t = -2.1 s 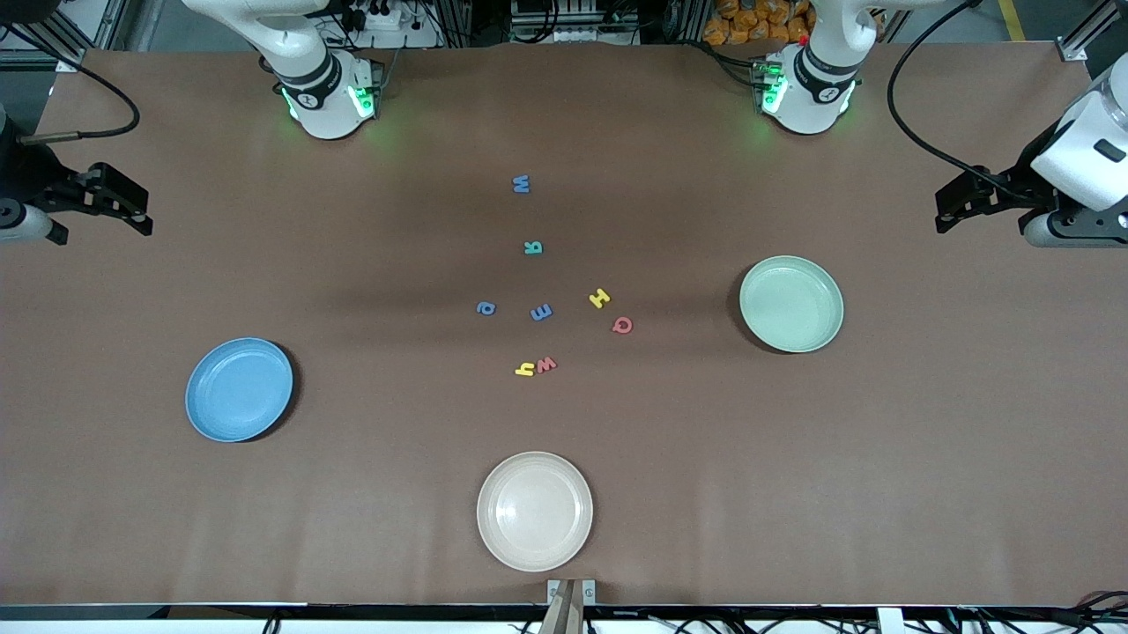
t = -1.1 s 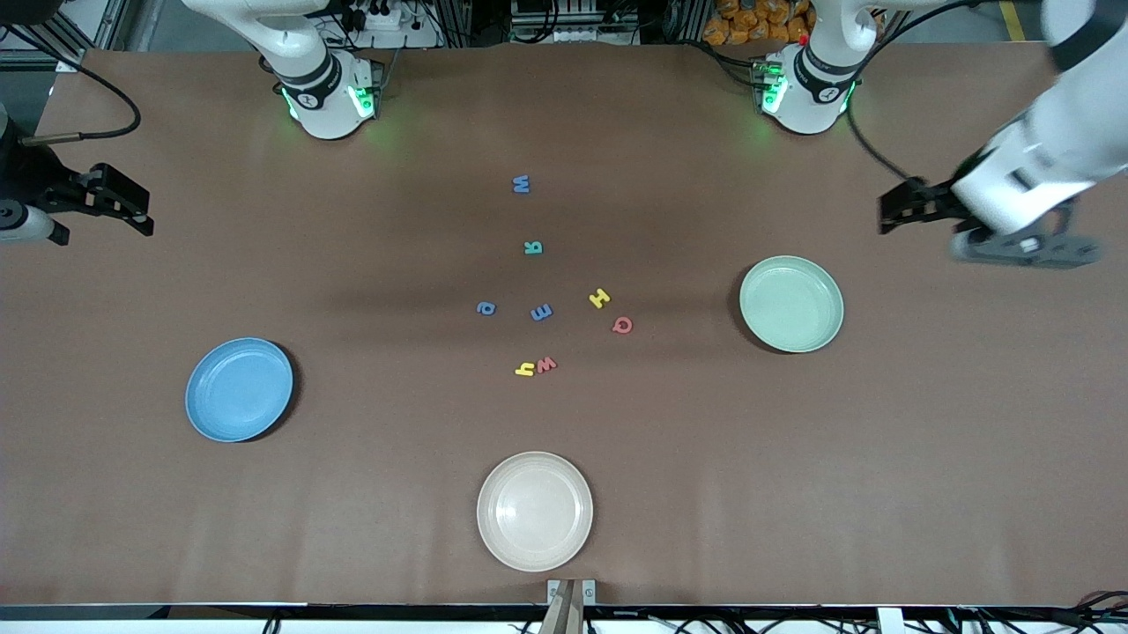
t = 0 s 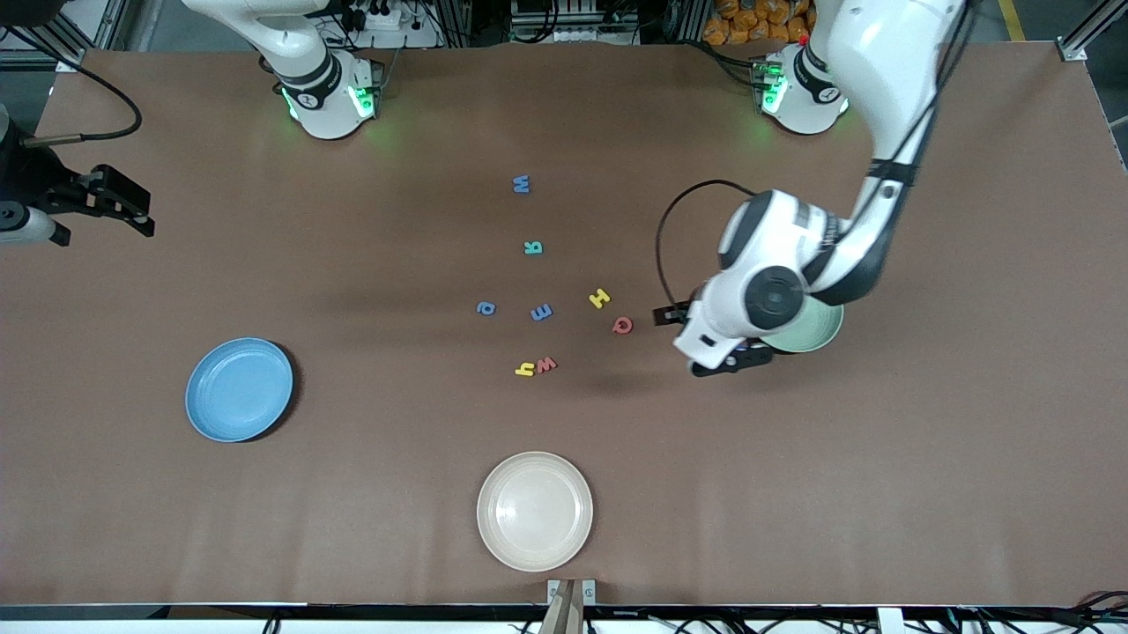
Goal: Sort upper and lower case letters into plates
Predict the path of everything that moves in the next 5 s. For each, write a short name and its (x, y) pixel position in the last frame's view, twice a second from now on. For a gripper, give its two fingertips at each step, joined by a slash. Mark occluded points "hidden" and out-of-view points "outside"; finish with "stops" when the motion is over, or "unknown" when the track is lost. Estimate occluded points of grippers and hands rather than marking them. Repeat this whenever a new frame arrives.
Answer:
robot's left gripper: (667, 316)/(715, 306) (609, 327)/(654, 312) (599, 327)/(640, 313) (599, 322)/(640, 309) (610, 331)/(652, 319) (608, 331)/(649, 318) (612, 332)/(637, 324) (614, 331)/(633, 325) (615, 331)/(634, 325) (662, 339)/(683, 335) (736, 331)/(758, 330)

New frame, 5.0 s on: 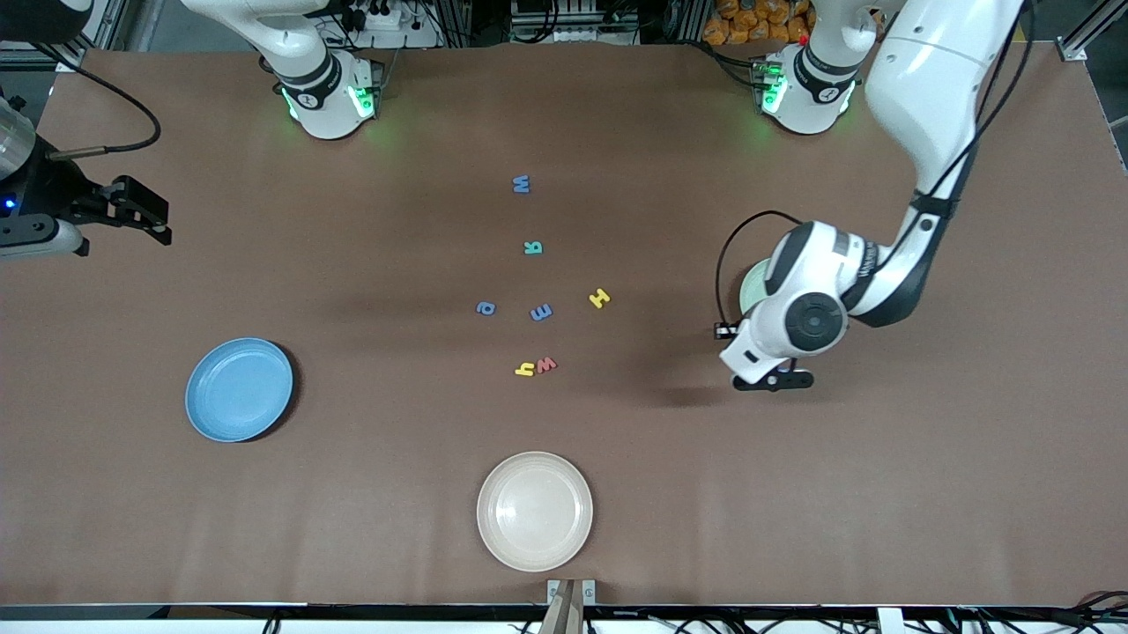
robot's left gripper: (732, 333)/(753, 332) (766, 316)/(789, 317) (738, 318)/(781, 317) (641, 319)/(687, 306) (586, 325)/(623, 300) (579, 317)/(613, 290) (583, 319)/(616, 292) (583, 318)/(613, 292) (585, 315)/(606, 294) (589, 309)/(601, 297) (612, 307)/(624, 298)
robot's right gripper: (93, 250)/(168, 239) (94, 253)/(170, 242) (114, 253)/(189, 240) (133, 265)/(207, 250) (130, 274)/(203, 261) (100, 276)/(174, 263) (98, 276)/(172, 262) (83, 279)/(158, 263) (94, 282)/(168, 262) (98, 280)/(172, 259) (80, 278)/(156, 256)

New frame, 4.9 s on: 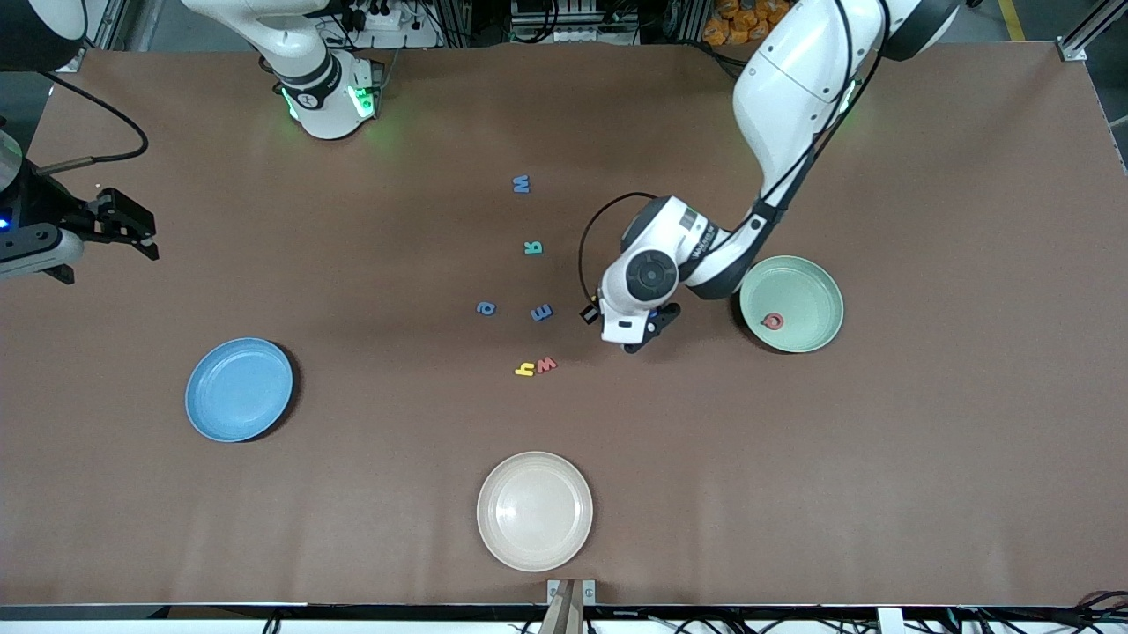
yellow uppercase H: (603, 294) (665, 294) (735, 294) (753, 301) hidden hidden hidden hidden hidden hidden (763, 306)
robot's left gripper: (596, 306)/(608, 296) (659, 308)/(673, 300) (725, 300)/(743, 298) (742, 303)/(759, 303) (746, 304)/(765, 304) (732, 304)/(778, 306) (673, 315)/(717, 307) (616, 327)/(657, 308) (617, 332)/(658, 311) (604, 342)/(642, 319) (565, 352)/(599, 323)
robot's right gripper: (79, 277)/(155, 255) (137, 286)/(208, 262) (295, 310)/(356, 291) (367, 306)/(423, 300) (416, 304)/(464, 307) (443, 308)/(487, 315) (455, 306)/(498, 314) (461, 304)/(503, 315) (472, 309)/(496, 316) (480, 313)/(496, 318) (405, 346)/(422, 351)

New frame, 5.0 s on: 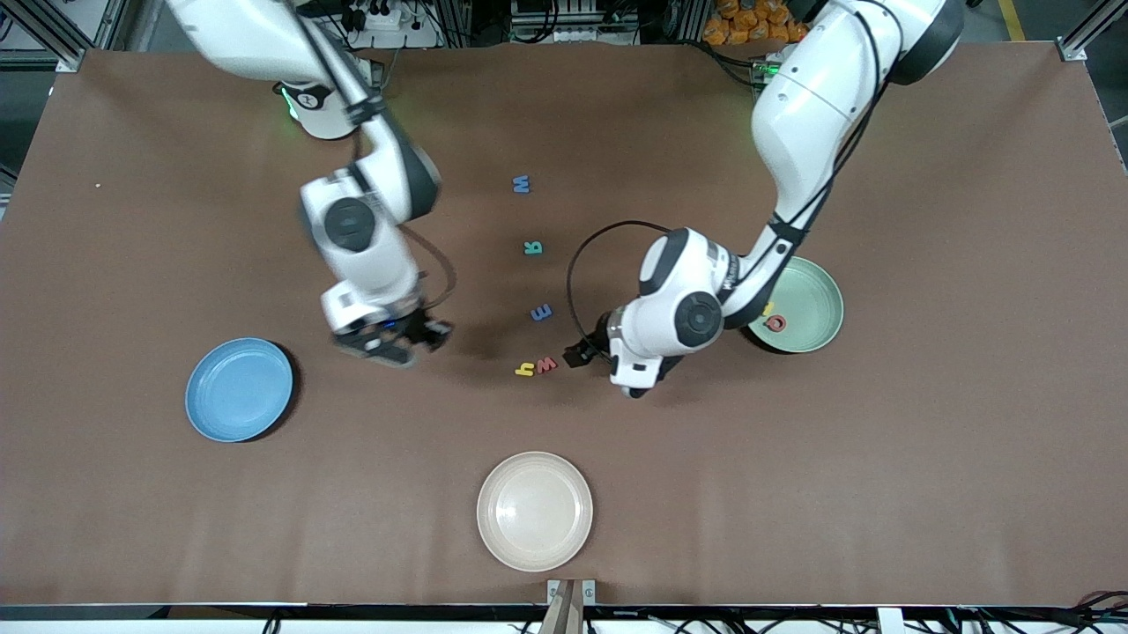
robot's left gripper: (569, 352)/(602, 324) (532, 327)/(567, 302) (506, 278)/(545, 256) (521, 266)/(562, 250) (513, 262)/(553, 247) (512, 262)/(551, 248) (510, 258)/(548, 245) (515, 259)/(545, 251) stops
robot's right gripper: (417, 341)/(434, 346) (274, 377)/(292, 381) (218, 390)/(237, 392) (194, 399)/(238, 402) (188, 401)/(239, 405) (188, 401)/(239, 405) (202, 390)/(254, 391) (214, 388)/(268, 386) (258, 394)/(310, 393) (270, 392)/(322, 392) (273, 392)/(325, 392)

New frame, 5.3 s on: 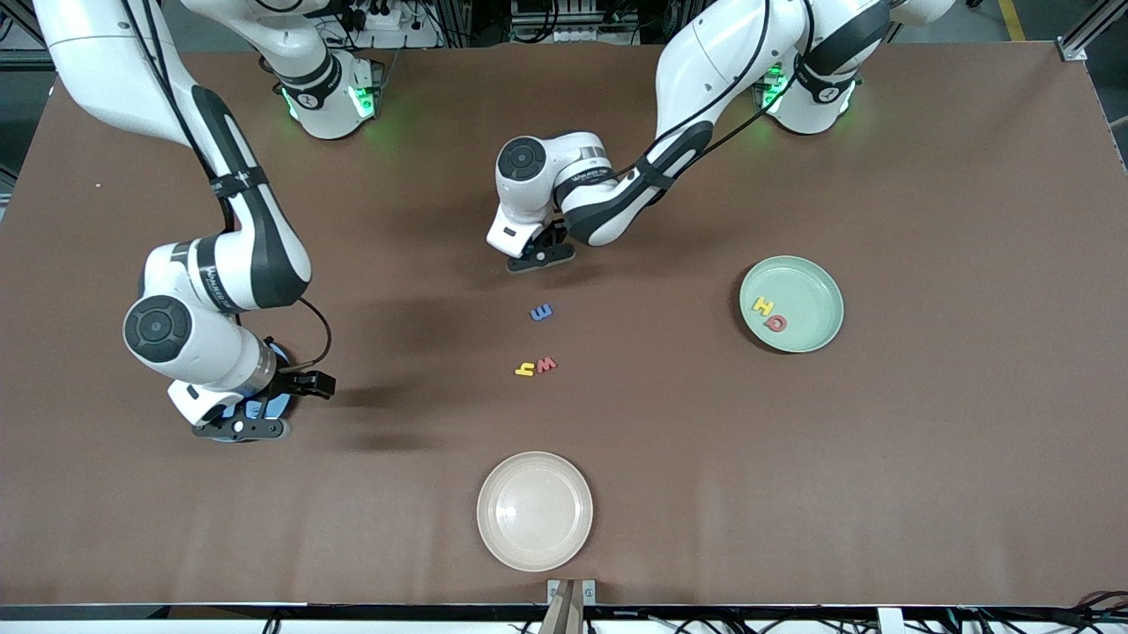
robot's left gripper: (521, 254)/(543, 249) (523, 252)/(540, 248) (524, 252)/(541, 248) (542, 256)/(560, 252) (582, 263)/(601, 261) (646, 272)/(667, 274) (725, 281)/(744, 286) (796, 293)/(814, 302) (802, 288)/(830, 302) (775, 286)/(820, 301) (721, 285)/(768, 294)
robot's right gripper: (273, 393)/(325, 393) (276, 395)/(328, 395) (286, 400)/(338, 399) (293, 402)/(344, 402) (349, 390)/(398, 399) (397, 377)/(438, 400) (435, 364)/(462, 400) (476, 365)/(489, 408) (514, 356)/(524, 399) stops

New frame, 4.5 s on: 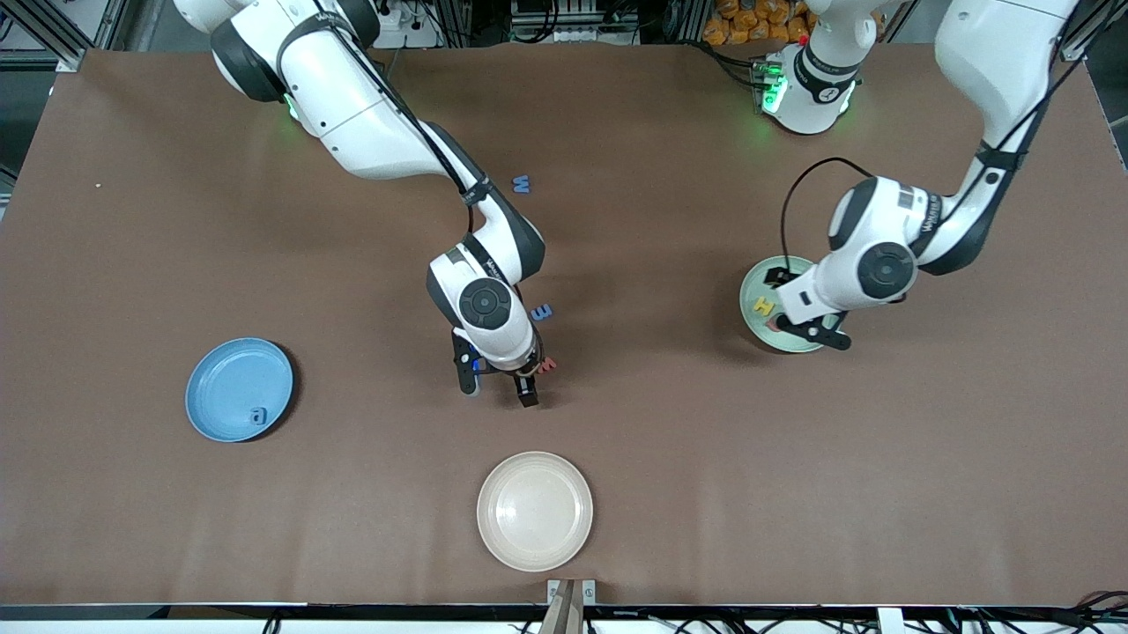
robot's left gripper: (775, 286)/(820, 301) (721, 285)/(768, 294) (713, 284)/(760, 291) (701, 288)/(749, 292) (698, 289)/(746, 291) (642, 277)/(688, 268) (572, 244)/(617, 233) (520, 184)/(563, 169) (491, 190)/(532, 177) (496, 202)/(535, 188) (506, 200)/(544, 187)
robot's right gripper: (521, 352)/(530, 394) (520, 350)/(528, 392) (519, 348)/(527, 389) (524, 364)/(528, 376) (503, 372)/(508, 384) (419, 381)/(427, 393) (315, 381)/(326, 391) (239, 383)/(251, 391) (201, 374)/(232, 390) (200, 368)/(246, 390) (202, 368)/(248, 390)

